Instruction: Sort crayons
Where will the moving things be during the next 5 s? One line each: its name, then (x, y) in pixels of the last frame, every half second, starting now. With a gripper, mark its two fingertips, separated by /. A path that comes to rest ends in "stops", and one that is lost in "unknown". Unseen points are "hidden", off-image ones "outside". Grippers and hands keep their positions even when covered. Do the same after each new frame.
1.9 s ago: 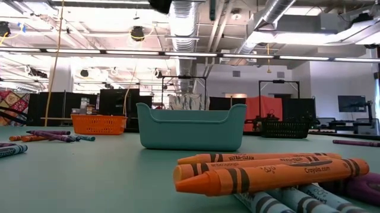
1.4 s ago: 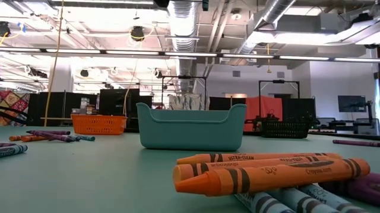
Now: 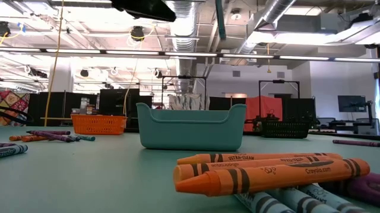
blue crayon: (220, 14) (188, 47) (194, 85) (201, 104) hidden hidden hidden hidden hidden hidden hidden
purple crayon: (52, 136) (52, 136) (52, 136) (52, 136) (52, 136) (52, 136) (52, 136) (53, 136) (53, 137) (91, 99) (139, 53)
robot's left gripper: (176, 18)/(175, 16) (135, 27)/(131, 24) (91, 57)/(83, 54) (64, 78)/(55, 77) (57, 105)/(40, 109) (66, 108)/(49, 111) (61, 133)/(43, 136) (49, 141)/(37, 142) (48, 143)/(46, 143) (73, 113)/(72, 113) (152, 49)/(152, 49)
robot's right gripper: outside (175, 14)/(175, 14) (167, 67)/(167, 67) (185, 87)/(185, 87) (185, 84)/(185, 88) (193, 76)/(192, 82) (218, 80)/(212, 84) (226, 77)/(219, 80) (227, 76)/(220, 79) (237, 83)/(230, 86) (282, 96)/(270, 96)

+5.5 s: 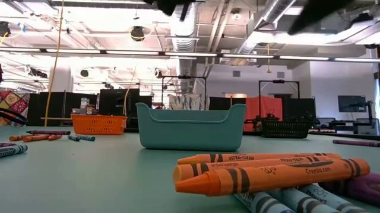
purple crayon: (186, 6) hidden (186, 5) (183, 19) (190, 18) (199, 11) (204, 6) (209, 17) (242, 67) hidden hidden
robot's left gripper: outside outside (192, 2)/(191, 2) (188, 21)/(187, 21) (195, 24)/(194, 24) (205, 12)/(205, 11) (208, 1)/(208, 1) (208, 16)/(207, 16) (170, 72)/(162, 68) (154, 74)/(135, 68) (149, 75)/(131, 68)
robot's right gripper: (294, 31)/(290, 33) (258, 15)/(264, 14) (240, 61)/(242, 57) (203, 50)/(204, 53) (201, 19)/(202, 23) outside outside (200, 1)/(200, 1) (236, 66)/(236, 67) (262, 109)/(262, 109) (272, 116)/(272, 116)

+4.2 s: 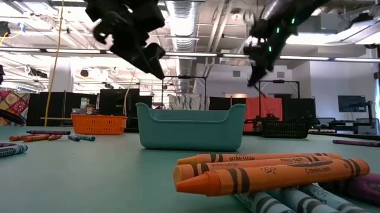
purple crayon: (357, 143) (357, 143) (357, 143) (357, 143) (357, 143) (357, 143) (335, 129) (314, 115) (293, 101) (278, 88) (274, 99)
robot's left gripper: (162, 78)/(149, 72) (152, 73)/(131, 66) (139, 79)/(119, 71) (141, 62)/(127, 59) (150, 53)/(135, 49) (153, 48)/(139, 42) (153, 48)/(138, 42) (154, 48)/(138, 42) (164, 36)/(151, 31) (163, 39)/(150, 33) (160, 43)/(147, 37)
robot's right gripper: (248, 86)/(248, 86) (269, 112)/(269, 112) (275, 122)/(276, 122) (273, 93)/(277, 93) (308, 94)/(314, 94) (333, 132)/(341, 130) (342, 150)/(347, 147) (338, 144)/(338, 144) (279, 94)/(279, 94) (262, 75)/(262, 75) (269, 98)/(269, 98)

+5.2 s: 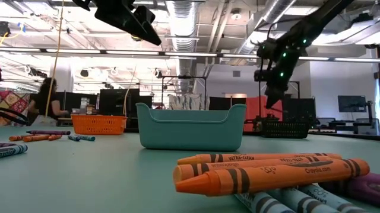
robot's left gripper: (160, 43)/(147, 37) (156, 47)/(143, 41) (157, 53)/(145, 51) (165, 74)/(155, 75) (174, 111)/(162, 113) (175, 123)/(166, 125) (177, 134)/(168, 136) (171, 138)/(168, 138) (164, 136)/(164, 136) (173, 92)/(173, 92) (188, 31)/(188, 31)
robot's right gripper: (267, 107)/(267, 107) (272, 123)/(272, 122) (257, 94)/(263, 95) (234, 52)/(233, 58) (261, 60)/(256, 66) (306, 80)/(294, 85) (336, 73)/(319, 78) (336, 73)/(320, 78) (329, 79)/(315, 80) (290, 83)/(287, 80) (260, 47)/(262, 45)

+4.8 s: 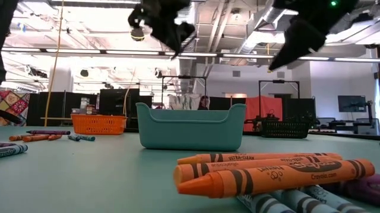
purple crayon: (183, 48) hidden hidden hidden hidden (222, 1) (224, 6) (226, 12) (252, 65) (267, 108) hidden
robot's left gripper: (180, 52)/(180, 52) (202, 11)/(202, 11) outside outside outside outside outside (222, 13)/(221, 12) (161, 72)/(153, 68) (133, 92)/(117, 89) (127, 57)/(111, 53)
robot's right gripper: (271, 69)/(273, 65) (248, 1)/(249, 4) outside outside outside outside outside outside (248, 67)/(248, 67) (268, 106)/(268, 106) (275, 118)/(275, 118)

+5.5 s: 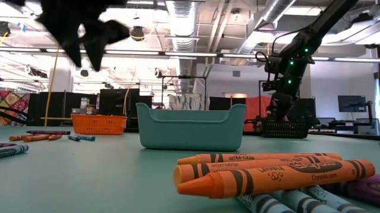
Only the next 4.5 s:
purple crayon: (49, 133) (49, 133) (49, 133) (48, 133) (47, 133) (46, 133) (49, 132) (68, 127) (87, 122) (60, 133)
robot's left gripper: (95, 73)/(80, 70) (55, 97)/(44, 98) (57, 106)/(49, 107) (46, 127)/(38, 128) (40, 132)/(36, 132) (37, 132)/(35, 132) (38, 132)/(36, 132) (49, 126)/(49, 126) (92, 79)/(92, 79) (102, 80)/(101, 80)
robot's right gripper: (277, 120)/(278, 119) (276, 120)/(277, 119) (271, 112)/(273, 112) (263, 89)/(266, 89) (258, 81)/(260, 81) (256, 80)/(258, 81) (256, 80)/(258, 81) (255, 79)/(256, 80) (252, 77)/(253, 78) (245, 70)/(244, 73)

